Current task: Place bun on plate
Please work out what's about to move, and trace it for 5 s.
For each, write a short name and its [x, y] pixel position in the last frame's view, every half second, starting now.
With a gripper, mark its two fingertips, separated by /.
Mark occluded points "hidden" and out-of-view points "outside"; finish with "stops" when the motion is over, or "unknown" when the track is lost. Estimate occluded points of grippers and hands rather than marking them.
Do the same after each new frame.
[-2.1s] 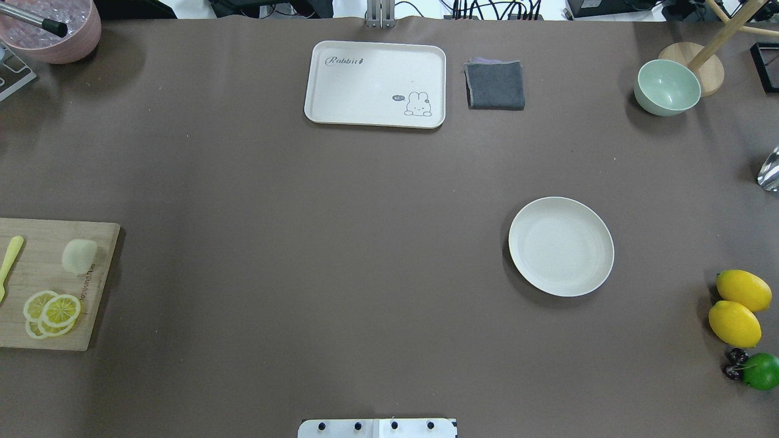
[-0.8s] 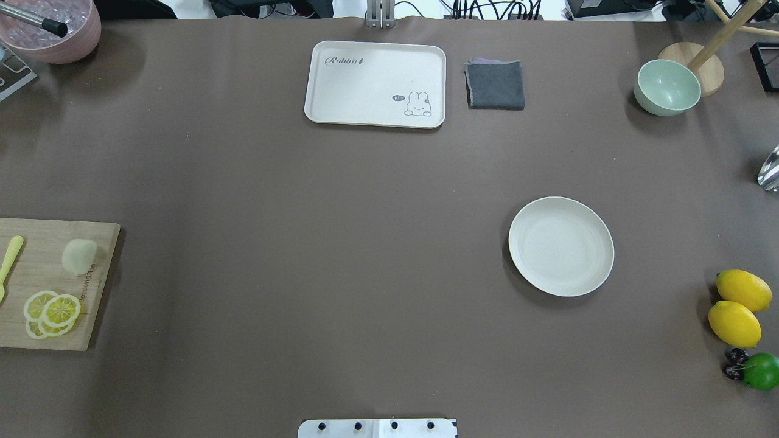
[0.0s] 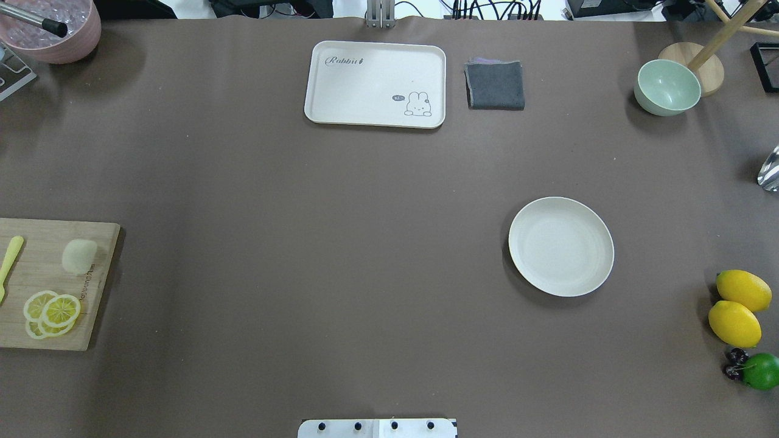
round white plate: [561, 246] [561, 246] [561, 246] [561, 246] [561, 246] [531, 238] [474, 222] [427, 230] [400, 253] [393, 263] [391, 265]
robot's left gripper: outside outside outside outside outside outside outside outside/[26, 215] [56, 238]/[99, 237] [70, 255]/[110, 256] [77, 257]/[102, 257]
robot's right gripper: outside [778, 217]/outside [654, 215]/[689, 209] [609, 234]/[633, 231] [595, 240]/[617, 238] [597, 238]/[601, 237] [533, 214]/[535, 214] [466, 233]/[468, 234] [449, 256]/[451, 256] [443, 265]/[445, 265] [424, 262]/[450, 267]

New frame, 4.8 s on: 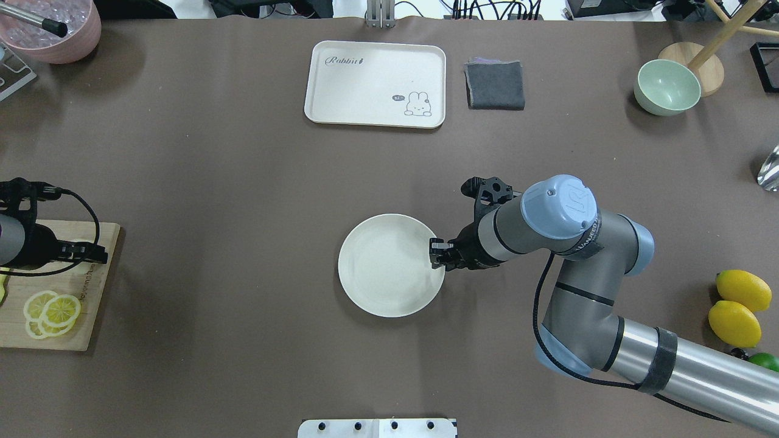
pale steamed bun: [79, 255] [85, 254] [109, 249] [178, 241] [280, 257] [381, 274] hidden hidden hidden [394, 283] [394, 283]
robot's left gripper: [73, 257]/[106, 258] [83, 258]/[92, 258] [113, 249]/[117, 249] [188, 240]/[192, 240] [312, 264]/[317, 263] [366, 279]/[374, 278] [378, 286]/[397, 284] [381, 288]/[399, 286] [380, 278]/[406, 277] [338, 243]/[388, 244] [188, 177]/[241, 187]
robot's right gripper: [435, 264]/[446, 265] [417, 262]/[457, 270] [428, 249]/[469, 258] [514, 208]/[553, 217] [587, 204]/[625, 209] [650, 212]/[689, 213] [680, 216]/[719, 216] [702, 217]/[741, 216] [711, 216]/[749, 217] [716, 210]/[755, 211] [745, 193]/outside

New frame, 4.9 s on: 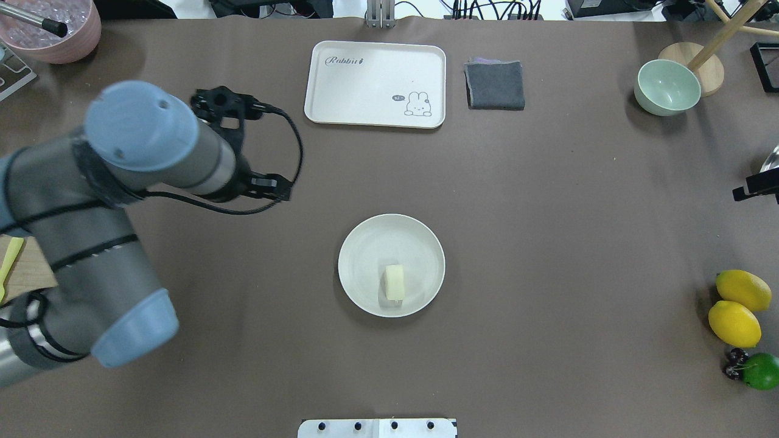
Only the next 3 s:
robot's left gripper: [228, 190]/[280, 197] [17, 136]/[69, 156] outside outside outside stops
robot's right gripper: [737, 196]/[777, 199] outside outside outside outside outside outside

